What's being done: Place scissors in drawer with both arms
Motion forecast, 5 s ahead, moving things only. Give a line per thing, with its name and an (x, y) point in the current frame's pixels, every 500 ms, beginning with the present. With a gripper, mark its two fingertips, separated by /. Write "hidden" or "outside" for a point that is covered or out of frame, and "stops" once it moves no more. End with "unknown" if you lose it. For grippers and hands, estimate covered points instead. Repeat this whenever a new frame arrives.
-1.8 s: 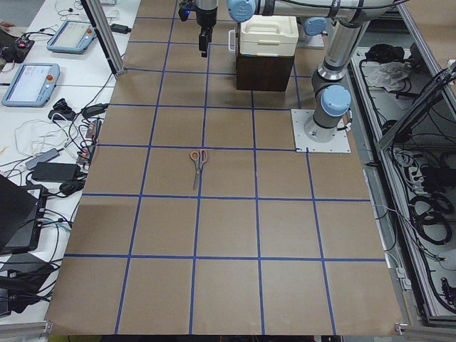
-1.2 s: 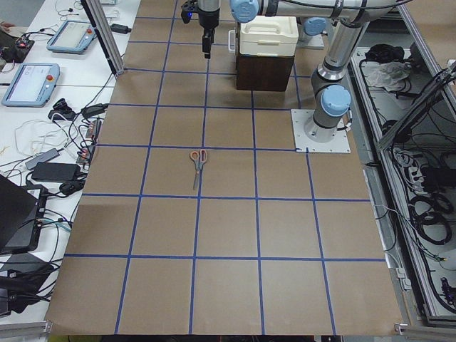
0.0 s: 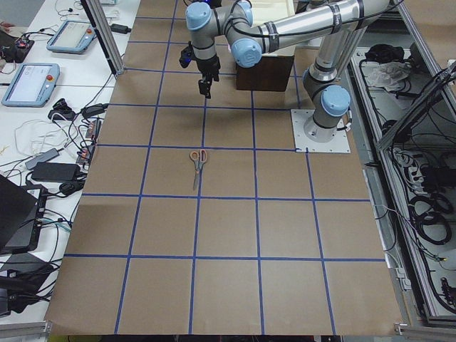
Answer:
orange-handled scissors: (198, 166) (198, 166) (198, 166) (198, 166) (198, 166) (198, 166) (198, 166) (198, 166) (196, 163) (192, 157) (190, 149)
wooden drawer with white handle: (253, 46) (253, 46) (253, 46) (253, 46) (253, 46) (253, 46) (252, 46) (251, 46) (249, 46) (244, 46) (240, 46)
robot's left gripper: (209, 96)/(216, 80) (205, 126)/(217, 111) (195, 147)/(214, 139) (188, 164)/(209, 162) (188, 165)/(207, 166) (191, 166)/(208, 169) (192, 167)/(207, 170) (196, 169)/(202, 170) (194, 166)/(200, 167) (190, 160)/(196, 161) (186, 148)/(192, 150)
robot's right gripper: (227, 30)/(216, 26) (228, 33)/(213, 35) (228, 35)/(215, 40) (233, 35)/(220, 42) (234, 36)/(222, 43) (235, 37)/(223, 44) (235, 38)/(223, 45) (234, 40)/(222, 47) (230, 43)/(222, 47) (226, 42)/(219, 45) (221, 42)/(215, 45)

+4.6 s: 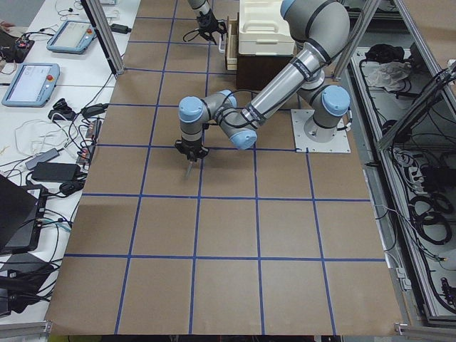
orange-handled scissors: (192, 156) (190, 148) (188, 140) (188, 135) (188, 133) (188, 132) (189, 132) (189, 131) (189, 131) (189, 127) (190, 121)
wooden drawer with white handle: (244, 46) (239, 46) (235, 46) (231, 46) (227, 46) (224, 46) (222, 46) stops
robot's left gripper: (190, 159)/(196, 160) (186, 146)/(192, 148) (185, 140)/(192, 142) (186, 138)/(192, 140) (186, 136)/(192, 138) (185, 136)/(192, 138) (186, 135)/(193, 137) (187, 134)/(194, 136) (187, 134)/(194, 136) (187, 131)/(193, 133) (188, 126)/(194, 128)
robot's right gripper: (225, 42)/(218, 45) (220, 42)/(214, 45) (215, 44)/(210, 46) (212, 44)/(207, 46) (208, 44)/(202, 46) (204, 44)/(198, 45) (201, 44)/(195, 46) (199, 44)/(193, 45) (201, 39)/(189, 41) (201, 29)/(184, 31) (205, 4)/(187, 4)

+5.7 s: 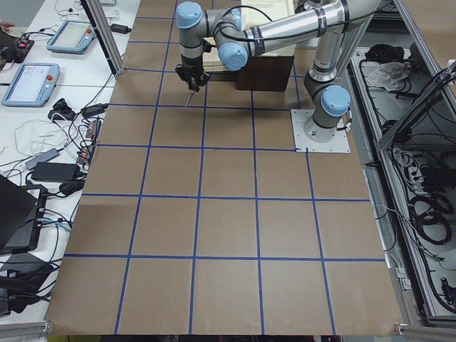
orange-handled scissors: (193, 88) (200, 70) (208, 52) (214, 43) (218, 41) (221, 40) (224, 42) stops
robot's left gripper: (192, 88)/(198, 90) (198, 66)/(204, 67) (206, 51)/(212, 51) (210, 45)/(216, 45) (214, 43)/(220, 43) (219, 44)/(225, 44) (221, 46)/(227, 46) (224, 48)/(229, 48) (224, 49)/(230, 49) (223, 49)/(231, 48) (220, 44)/(230, 43)

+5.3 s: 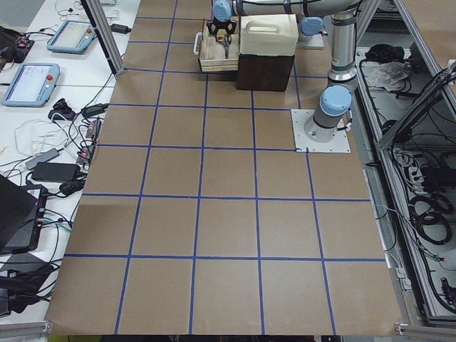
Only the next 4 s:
robot's left gripper: (217, 42)/(228, 42) (210, 39)/(221, 38) (199, 42)/(210, 41) (192, 48)/(206, 43) (198, 48)/(209, 36) (212, 49)/(217, 35) (221, 55)/(222, 41) stops

